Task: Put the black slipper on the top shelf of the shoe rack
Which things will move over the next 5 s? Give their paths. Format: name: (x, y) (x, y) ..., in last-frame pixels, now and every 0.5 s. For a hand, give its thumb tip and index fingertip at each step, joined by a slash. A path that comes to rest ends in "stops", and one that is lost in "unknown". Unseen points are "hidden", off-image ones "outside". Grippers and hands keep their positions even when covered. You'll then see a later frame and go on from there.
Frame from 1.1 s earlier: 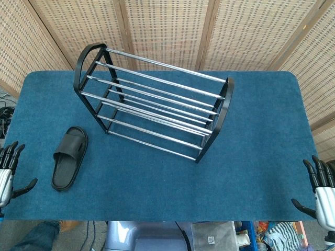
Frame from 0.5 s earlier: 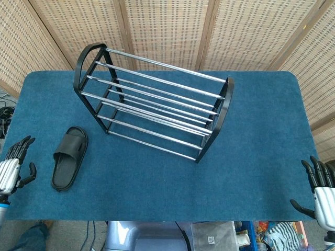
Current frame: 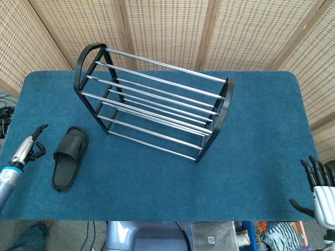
black slipper: (70, 158) (70, 158) (82, 167) (82, 168) (82, 168) (82, 168) (82, 168) (83, 167) (84, 166) (88, 164) (96, 150)
left robot hand: (37, 142)/(48, 125) (60, 144)/(74, 128) (82, 161)/(97, 146) (84, 183)/(102, 149) (63, 188)/(63, 148) (70, 187)/(65, 153) (75, 186)/(69, 154) (77, 184)/(72, 155) (77, 183)/(74, 157) (79, 182)/(76, 155) (87, 169)/(82, 141)

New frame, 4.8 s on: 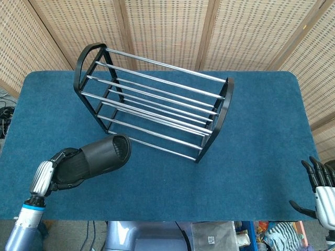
black slipper: (93, 161) (102, 132) (114, 121) (129, 113) (130, 111) (128, 109) (131, 109) stops
left robot hand: (83, 179)/(80, 151) (94, 154)/(86, 125) (100, 143)/(98, 112) (114, 139)/(111, 107) (118, 136)/(112, 107) (116, 133)/(109, 104) (119, 134)/(107, 99) (122, 134)/(108, 96) (128, 136)/(113, 101) (125, 149)/(121, 112) (91, 162)/(93, 122)
right robot hand: (289, 201)/(301, 161) (291, 200)/(302, 161) (291, 200)/(304, 159) (293, 199)/(306, 159) (294, 199)/(309, 158) (295, 199)/(310, 158) (296, 199)/(310, 158) (296, 199)/(311, 158) (295, 199)/(310, 159) (294, 200)/(308, 159) (292, 201)/(305, 160)

